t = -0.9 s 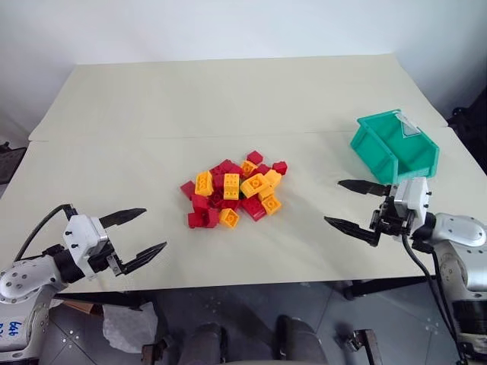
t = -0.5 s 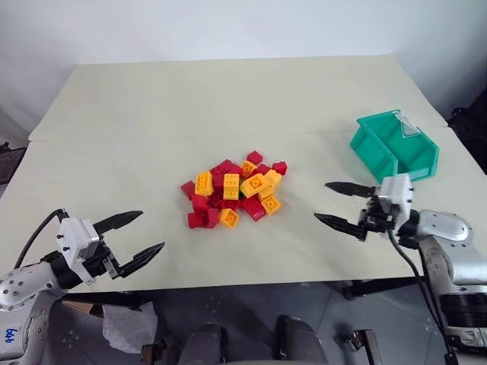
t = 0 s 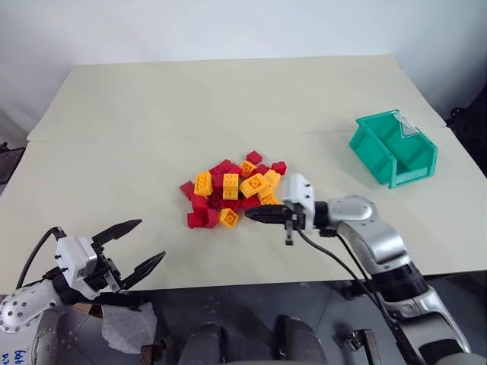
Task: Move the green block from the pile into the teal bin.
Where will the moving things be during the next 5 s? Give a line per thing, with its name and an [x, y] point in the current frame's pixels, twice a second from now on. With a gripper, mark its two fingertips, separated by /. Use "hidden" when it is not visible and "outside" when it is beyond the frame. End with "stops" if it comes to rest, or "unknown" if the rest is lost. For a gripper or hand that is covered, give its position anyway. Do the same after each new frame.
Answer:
green block: [236, 187] [230, 186] [228, 186] [228, 186] [225, 185] [222, 184] [220, 183] stops
yellow rectangular block: [231, 186] [219, 159] [217, 154] [218, 154] [218, 154] [218, 154] [217, 154] [215, 154] stops
yellow hollow block: [254, 186] [247, 165] [247, 161] [247, 161] [247, 160] [248, 158] [248, 157] hidden hidden [247, 157] hidden
yellow rectangular block: [204, 183] [199, 185] [198, 185] [197, 185] [191, 187] [186, 189] [182, 190] [180, 191] stops
small red block: [189, 189] [183, 191] [182, 192] [181, 192] [176, 193] [171, 195] [168, 196] [165, 196] stops
left gripper: [142, 221]/[166, 252] [149, 213]/[175, 242] [153, 208]/[179, 237] stops
right gripper: [246, 211]/[244, 214] [234, 178]/[233, 181] [233, 192]/[232, 195] [235, 205]/[233, 209] [232, 196]/[230, 201] [230, 188]/[228, 192] [226, 177]/[224, 182] [223, 173]/[219, 187] [219, 169]/[214, 192] [214, 172]/[209, 195] [215, 173]/[212, 189]

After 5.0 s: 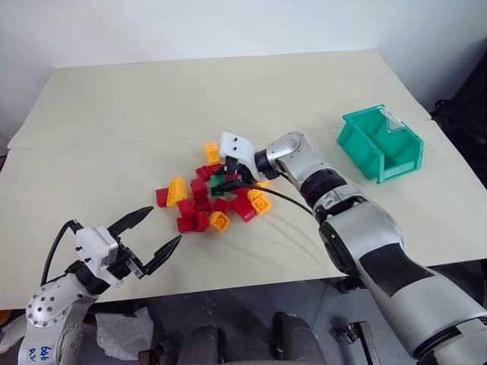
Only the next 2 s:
green block: [217, 185] [269, 128] [377, 129] [415, 137] [404, 154]
left gripper: [154, 207]/[182, 234] [186, 189]/[209, 222] [227, 180]/[243, 217] [231, 176]/[247, 212] [219, 175]/[237, 208]
right gripper: [215, 173]/[212, 189] [272, 113]/[266, 133] [382, 120]/[369, 131] [424, 124]/[398, 135] [426, 114]/[392, 131]

